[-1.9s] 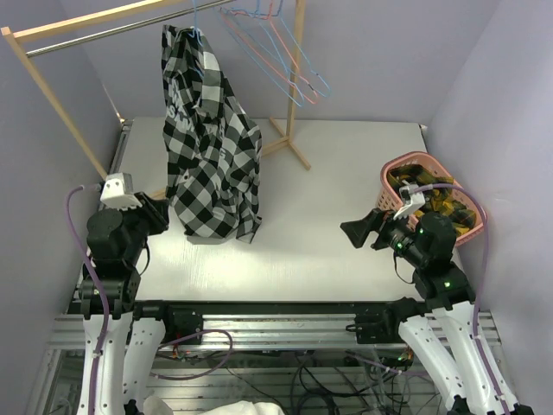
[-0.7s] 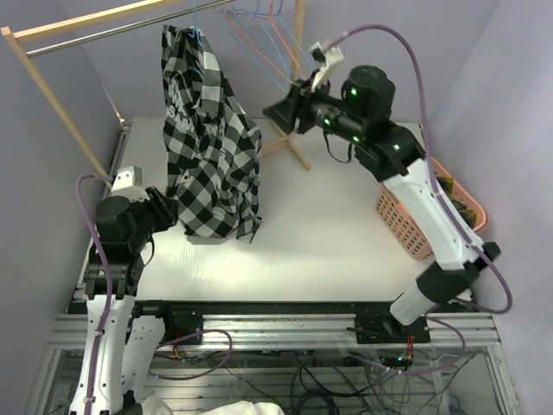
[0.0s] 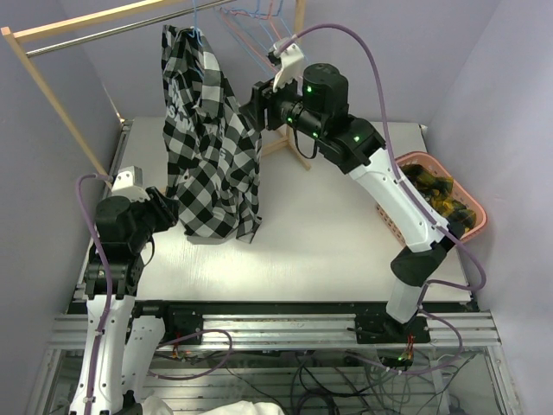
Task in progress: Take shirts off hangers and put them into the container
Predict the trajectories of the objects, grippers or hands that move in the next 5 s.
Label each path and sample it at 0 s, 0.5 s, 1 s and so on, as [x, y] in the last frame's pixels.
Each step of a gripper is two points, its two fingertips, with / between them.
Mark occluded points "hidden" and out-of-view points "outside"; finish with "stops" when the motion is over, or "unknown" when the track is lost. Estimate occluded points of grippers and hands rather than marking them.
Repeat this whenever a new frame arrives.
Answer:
black and white checkered shirt: [210, 147] [209, 147] [208, 146] [224, 145] [229, 139] [236, 133] [279, 171] [296, 216] [304, 242] [300, 251] [297, 253]
blue wire hanger: [206, 80] [204, 80] [203, 78] [215, 71] [219, 64] [224, 57] [260, 94] [273, 153] [277, 191] [273, 209] [277, 212]
robot's left gripper: [168, 203]/[178, 201] [168, 203]/[178, 201] [167, 204]/[179, 201] [166, 205]/[188, 202] [166, 206]/[190, 203] [164, 205]/[190, 203] [162, 163]/[192, 170] [187, 140]/[211, 158] [206, 158]/[223, 183] [221, 169]/[231, 196] [212, 168]/[228, 196]
robot's right gripper: [240, 108]/[256, 99] [232, 116]/[235, 114] [231, 107]/[232, 107] [244, 96]/[245, 95] [246, 84]/[247, 84] [256, 77]/[257, 77] [326, 140]/[327, 140] [350, 205]/[351, 205] [356, 218]/[356, 217] [355, 227]/[355, 226] [359, 228]/[359, 227]

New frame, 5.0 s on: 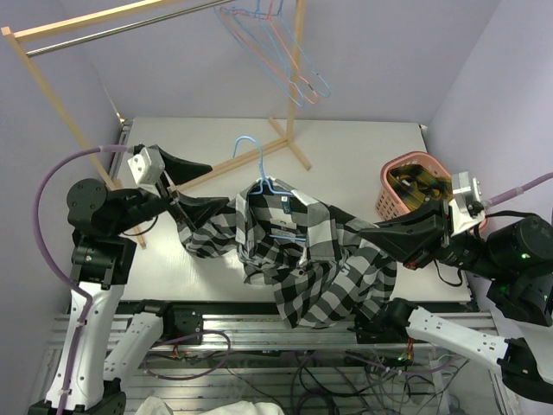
black and white checkered shirt: [297, 253] [298, 253] [297, 252] [287, 232] [274, 228] [260, 229] [254, 229] [255, 229] [256, 235] [254, 246] [253, 256]
blue wire hanger: [277, 211] [278, 212] [277, 210] [266, 188] [262, 180] [259, 177] [258, 176] [258, 176] [259, 182] [266, 195] [272, 207]
robot's left gripper: [212, 168]/[228, 197] [221, 178]/[231, 210] [229, 184]/[234, 207] [218, 187]/[218, 187] [209, 192]/[209, 192] [207, 190]/[207, 190] [207, 191]/[207, 191] [207, 190]/[207, 190] [209, 200]/[209, 200] [214, 220]/[214, 220] [216, 228]/[216, 228]
robot's right gripper: [360, 228]/[360, 227] [361, 230]/[362, 229] [360, 229]/[360, 228] [352, 192]/[361, 185] [339, 189]/[355, 180] [293, 222]/[307, 211] [281, 223]/[296, 208] [269, 219]/[278, 211] [323, 192]/[323, 192] [377, 170]/[378, 170] [371, 164]/[373, 164]

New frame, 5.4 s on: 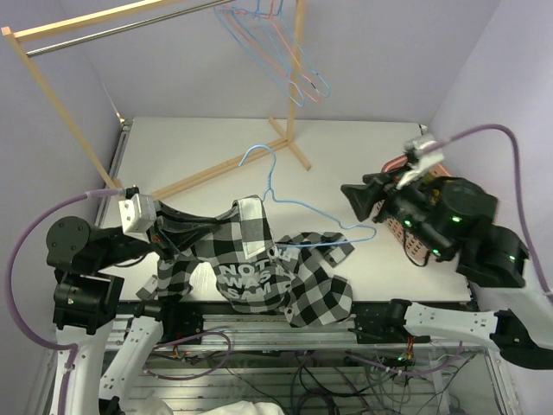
blue wire hanger: [278, 218] [278, 221] [279, 222] [283, 219] [289, 216] [293, 212] [280, 170] [255, 92] [249, 49] [233, 36] [244, 48]
robot's left gripper: [218, 222]/[218, 222] [217, 225]/[217, 225] [217, 224]/[217, 224] [218, 224]/[218, 224] [217, 219]/[217, 219] [198, 194]/[213, 207] [179, 202]/[193, 207] stops
robot's right gripper: [344, 184]/[362, 175] [337, 206]/[350, 194] [347, 236]/[357, 220] [350, 245]/[355, 234] [345, 247]/[345, 246] [347, 233]/[347, 232] [333, 195]/[334, 194] [266, 125]/[267, 125] [282, 80]/[283, 80] [262, 72]/[263, 72] [256, 111]/[279, 98]

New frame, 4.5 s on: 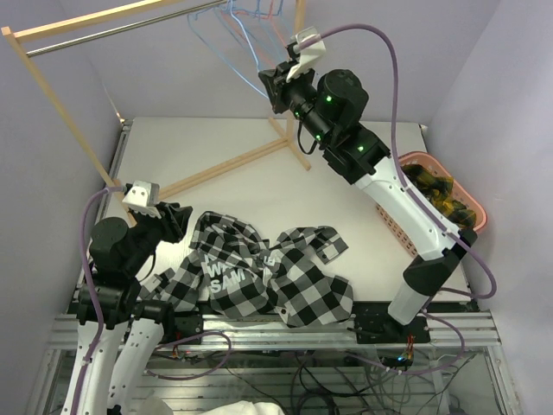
black and white checkered shirt: [256, 275] [256, 275] [256, 275] [256, 275] [257, 276] [260, 274] [311, 223] [371, 178] [414, 152] [433, 151] [414, 184]
blue wire hanger: [232, 35] [245, 48] [245, 53] [240, 54] [242, 54] [232, 56] [239, 54] [240, 53] [236, 55] [241, 52] [232, 56]
robot's right gripper: [261, 72]/[262, 72] [257, 116]/[283, 102] [256, 233]/[277, 215] [245, 278]/[265, 256] [247, 286]/[267, 267] [257, 277]/[258, 276] [330, 187]/[331, 187] [402, 128]/[403, 128] [453, 97]/[454, 97] [478, 95]/[480, 96] [440, 148]/[441, 149]

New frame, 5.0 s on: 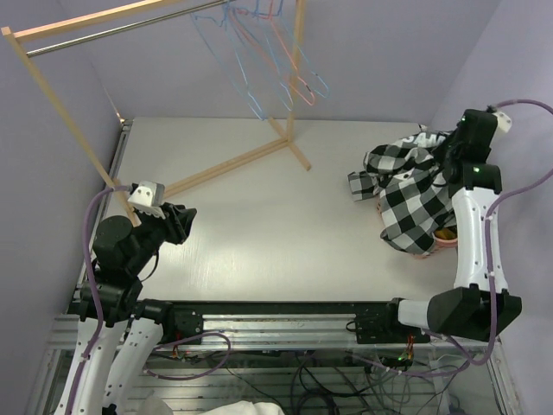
black and white checkered shirt: [413, 186] [422, 189] [417, 192] [418, 193] [415, 192] [406, 191] [397, 191] stops
blue wire hanger: [231, 56] [243, 52] [241, 53] [235, 54] [236, 54] [239, 54] [239, 54] [234, 54] stops
pink laundry basket: [430, 204] [430, 204] [430, 204] [430, 204] [425, 203] [415, 202] [406, 201] stops
robot's left gripper: [184, 206]/[195, 208] [184, 206]/[195, 209] [185, 206]/[195, 208] [186, 206]/[196, 209] [187, 206]/[198, 208] [195, 207]/[208, 211] stops
robot's right gripper: [443, 149]/[443, 149] [480, 158]/[480, 159] [447, 187]/[448, 188] [420, 221]/[421, 222] [416, 221]/[417, 222] [393, 214]/[394, 214] [404, 205]/[412, 213] [393, 141]/[413, 151] [362, 111]/[385, 111] [350, 146]/[372, 144] [348, 151]/[369, 147]

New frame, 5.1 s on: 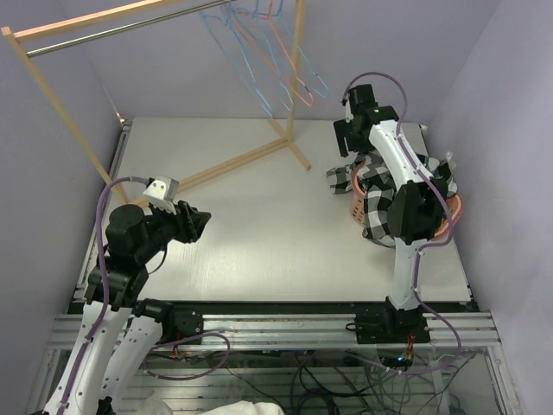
black and white checkered shirt: [397, 191] [397, 191] [397, 191] [398, 191] [406, 184] [405, 190] [404, 195] [405, 197] [406, 194] [406, 189] [405, 187]
robot's right gripper: [346, 155]/[365, 151] [341, 162]/[360, 157] [329, 179]/[344, 174] [339, 170]/[339, 170] [416, 110]/[416, 110] [405, 184]/[413, 187] [409, 161]/[417, 165] [380, 177]/[382, 178] [392, 216]/[392, 216] [381, 209]/[381, 210] [390, 203]/[390, 204]

